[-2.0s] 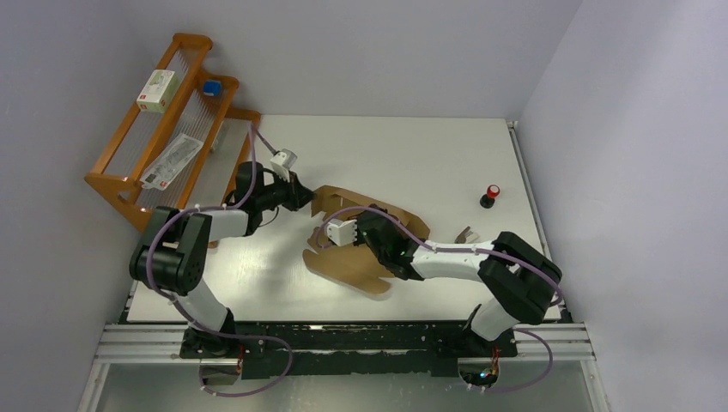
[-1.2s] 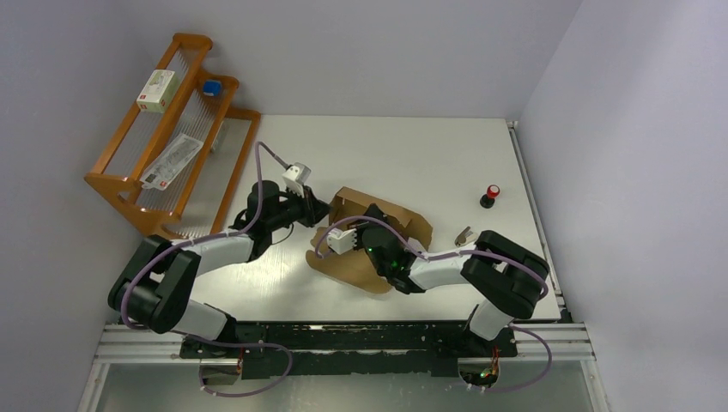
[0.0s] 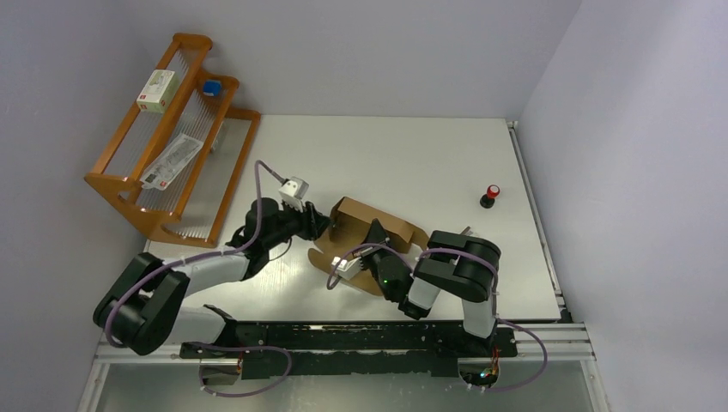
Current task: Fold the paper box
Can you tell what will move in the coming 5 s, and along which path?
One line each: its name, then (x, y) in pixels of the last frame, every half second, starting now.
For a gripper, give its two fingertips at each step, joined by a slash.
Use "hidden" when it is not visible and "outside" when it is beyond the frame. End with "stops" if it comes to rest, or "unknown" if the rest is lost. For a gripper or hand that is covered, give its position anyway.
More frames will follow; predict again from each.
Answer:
robot's left gripper: (322, 214)/(332, 219) (292, 196)/(304, 198) (296, 187)/(309, 189) (314, 193)/(323, 197) (319, 204)/(326, 208) (323, 206)/(329, 211) (327, 208)/(334, 213) (332, 209)/(339, 215) (331, 209)/(339, 216) (334, 207)/(343, 214) (338, 206)/(344, 211)

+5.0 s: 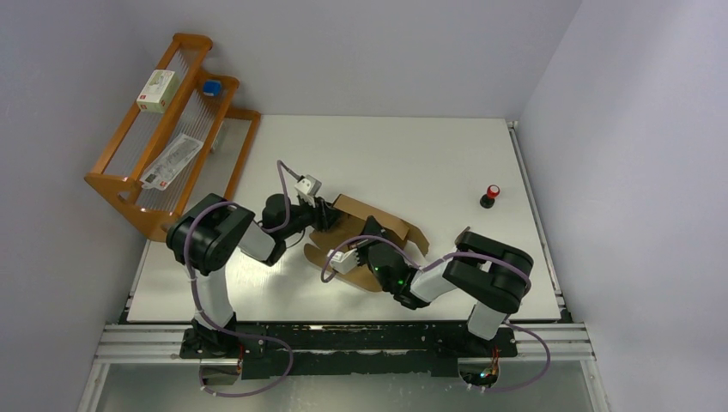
brown cardboard box: (363, 242) (361, 243) (359, 245) (358, 245) (357, 245) (356, 245) (357, 245) (355, 247) (352, 247) (345, 248) (345, 248)
robot's left gripper: (338, 206)/(344, 211) (336, 206)/(340, 208) (330, 205)/(335, 206) (323, 206)/(331, 205) (317, 209)/(331, 209) (323, 209)/(329, 208) (321, 211)/(328, 210) (310, 216)/(324, 214) (299, 225)/(317, 222) (292, 207)/(309, 203) (315, 207)/(326, 205)
robot's right gripper: (367, 217)/(367, 217) (365, 218)/(365, 218) (361, 218)/(361, 218) (358, 219)/(358, 219) (357, 220)/(357, 220) (355, 220)/(355, 220) (355, 221)/(355, 220) (356, 226)/(356, 221) (355, 231)/(358, 214) (348, 220)/(366, 199) (353, 222)/(379, 211)

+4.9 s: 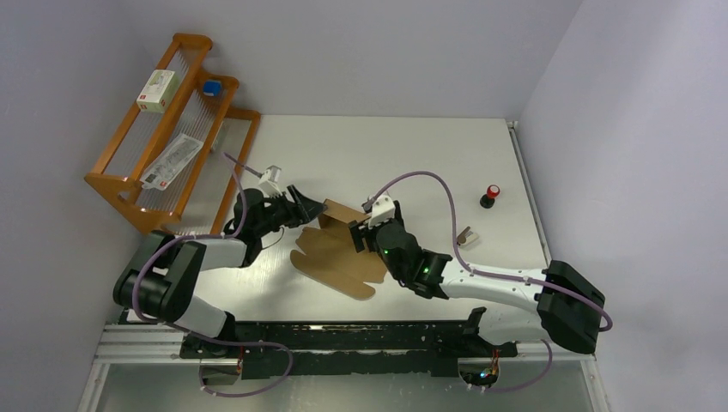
robot's left gripper: (314, 209)/(326, 206) (321, 208)/(325, 206) (315, 213)/(318, 212) (303, 220)/(310, 217) (301, 214)/(313, 209) (300, 216)/(313, 212) (302, 215)/(314, 211) (304, 219)/(315, 215) (298, 220)/(312, 216) stops
robot's right gripper: (354, 223)/(379, 211) (353, 223)/(378, 213) (358, 224)/(384, 218) (361, 219)/(387, 218) (359, 216)/(384, 218) (362, 213)/(385, 215) (359, 226)/(378, 228) (361, 215)/(370, 217) (358, 196)/(375, 198) (380, 221)/(396, 223) (374, 222)/(385, 223)

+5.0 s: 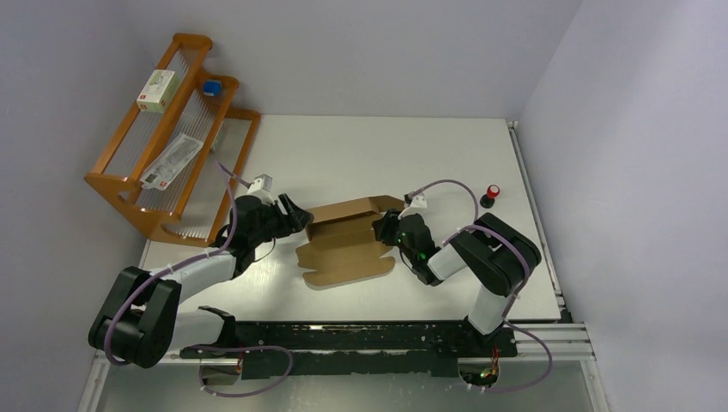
robot's left gripper: (296, 219)/(312, 215) (298, 218)/(313, 214) (298, 218)/(313, 213) (292, 217)/(308, 214) (291, 218)/(308, 215) (291, 218)/(308, 215) (291, 218)/(308, 215) (295, 218)/(311, 216) (300, 216)/(315, 213) (299, 224)/(312, 220) (284, 209)/(304, 204)
robot's right gripper: (374, 222)/(384, 222) (367, 222)/(368, 221) (359, 227)/(364, 225) (360, 234)/(376, 226) (374, 211)/(396, 198) (378, 209)/(393, 193) (374, 215)/(379, 206) (373, 221)/(374, 219) (372, 216)/(373, 215) (366, 217)/(368, 215) (364, 217)/(367, 216)

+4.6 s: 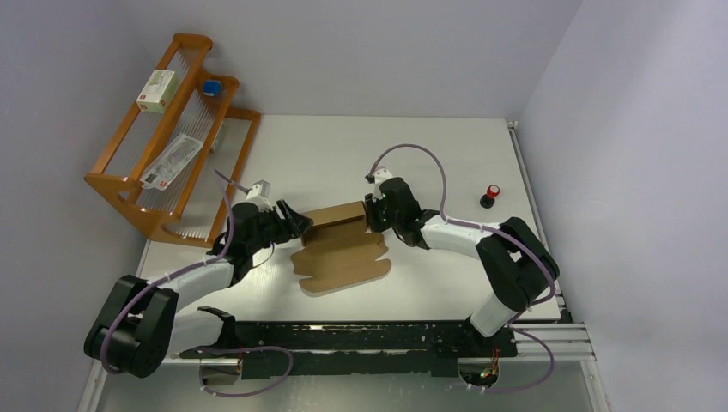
brown cardboard box: (340, 247) (338, 247) (335, 248) (334, 248) (334, 248) (334, 248) (333, 249) (332, 250) (335, 253) (345, 259) (351, 259)
robot's left gripper: (297, 224)/(311, 220) (280, 196)/(303, 192) (319, 191)/(343, 199) (330, 200)/(350, 211) (330, 200)/(349, 211) (330, 201)/(349, 211) (331, 201)/(350, 211) (335, 204)/(353, 214) (339, 207)/(356, 216) (344, 212)/(360, 221) (349, 216)/(364, 222)
robot's right gripper: (365, 219)/(368, 217) (364, 217)/(367, 216) (363, 217)/(365, 215) (362, 219)/(365, 217) (365, 212)/(373, 208) (385, 208)/(393, 205) (373, 229)/(380, 225) (357, 234)/(366, 227) (354, 231)/(362, 224) (353, 227)/(358, 222) (358, 221)/(362, 219)

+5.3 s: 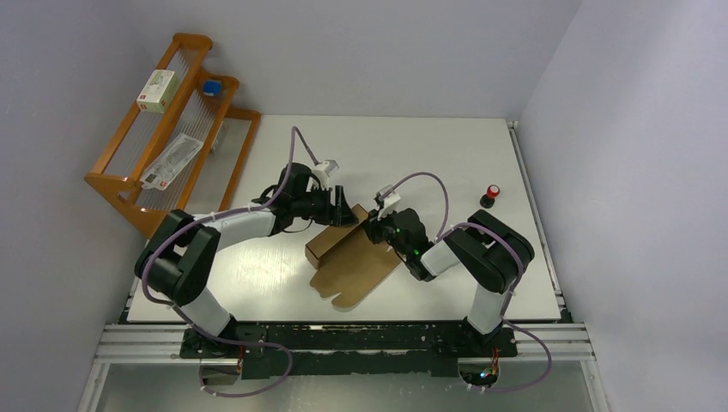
robot's left gripper: (344, 218)/(358, 221) (347, 218)/(360, 219) (336, 212)/(354, 214) (327, 204)/(350, 211) (313, 215)/(337, 223) (299, 237)/(325, 241) (301, 241)/(327, 244) (299, 246)/(324, 246) (304, 247)/(327, 247) (306, 251)/(327, 251) (304, 227)/(331, 231)
robot's right gripper: (360, 219)/(363, 217) (363, 216)/(367, 215) (359, 217)/(371, 213) (371, 207)/(395, 204) (375, 213)/(400, 212) (364, 195)/(383, 198) (357, 198)/(366, 200) stops

